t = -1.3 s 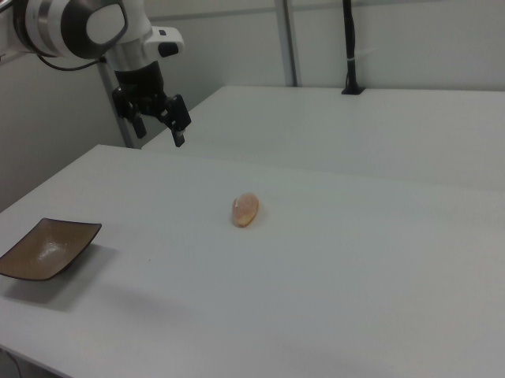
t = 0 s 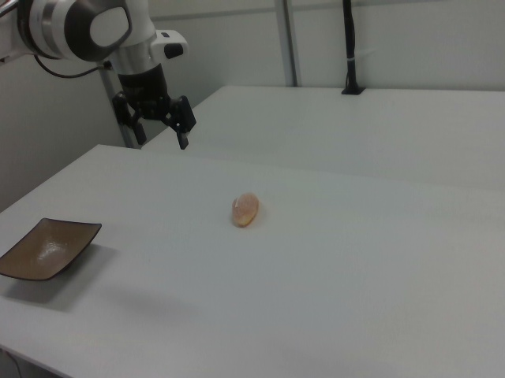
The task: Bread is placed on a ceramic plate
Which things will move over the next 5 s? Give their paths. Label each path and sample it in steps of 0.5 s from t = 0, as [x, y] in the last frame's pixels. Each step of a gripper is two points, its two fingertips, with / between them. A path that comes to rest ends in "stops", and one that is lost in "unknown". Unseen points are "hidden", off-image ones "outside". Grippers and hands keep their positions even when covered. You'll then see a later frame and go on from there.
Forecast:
oval bread roll: [245, 209] [245, 209] [245, 209] [245, 209] [245, 209] [245, 209] [244, 210] [242, 210] [241, 210] [239, 192] [230, 172]
gripper: [184, 147]/[146, 142] [186, 156]/[148, 151] [204, 151]/[167, 148] [233, 146]/[199, 144] [249, 166]/[217, 164] [247, 185]/[217, 183] [252, 198]/[222, 198] [256, 207]/[226, 208] [253, 212]/[229, 214] [246, 211]/[238, 212] [236, 176]/[228, 177]

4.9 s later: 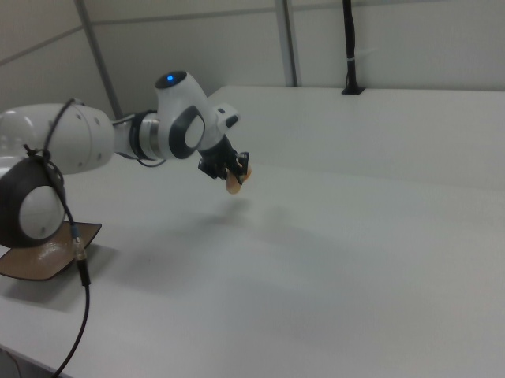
oval bread roll: [238, 177] [207, 160] [163, 168] [114, 182] [65, 195] [29, 211] [36, 232] [43, 252] stops
gripper: [242, 183]/[234, 184] [213, 165]/[203, 166] [168, 176]/[157, 176] [108, 193]/[97, 192] [44, 196]/[33, 196] [30, 220]/[19, 219] [40, 249]/[30, 248] [50, 251]/[25, 249] [52, 225]/[24, 221] [69, 169]/[42, 162] [109, 153]/[88, 141]

